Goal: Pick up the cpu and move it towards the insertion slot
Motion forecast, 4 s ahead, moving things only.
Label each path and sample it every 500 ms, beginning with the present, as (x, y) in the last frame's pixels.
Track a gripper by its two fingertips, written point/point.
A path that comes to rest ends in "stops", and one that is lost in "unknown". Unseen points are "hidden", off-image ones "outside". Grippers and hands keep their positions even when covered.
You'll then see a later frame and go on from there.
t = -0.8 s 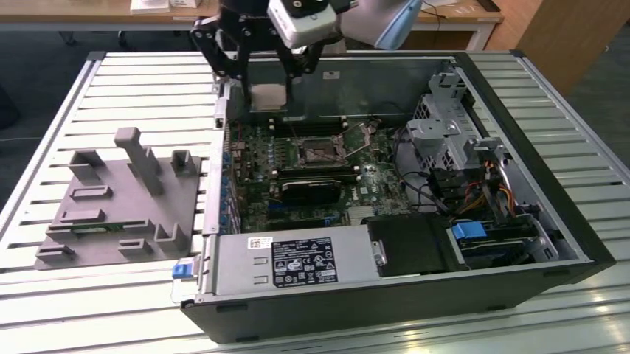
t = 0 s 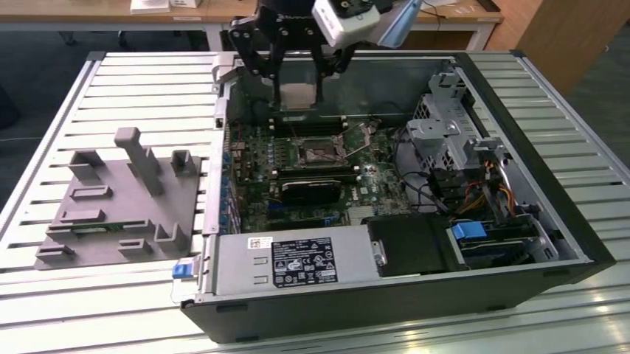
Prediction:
silver square CPU: (297, 95) (315, 94) (331, 93) (337, 90) (344, 88) (347, 85) (346, 82) stops
gripper: (316, 97)/(282, 98) (334, 97)/(300, 98) (351, 96)/(317, 97) (361, 94)/(328, 95) (364, 91)/(332, 92) (364, 88)/(332, 88) (363, 84)/(332, 85) (362, 81)/(331, 82) (361, 79)/(331, 80)

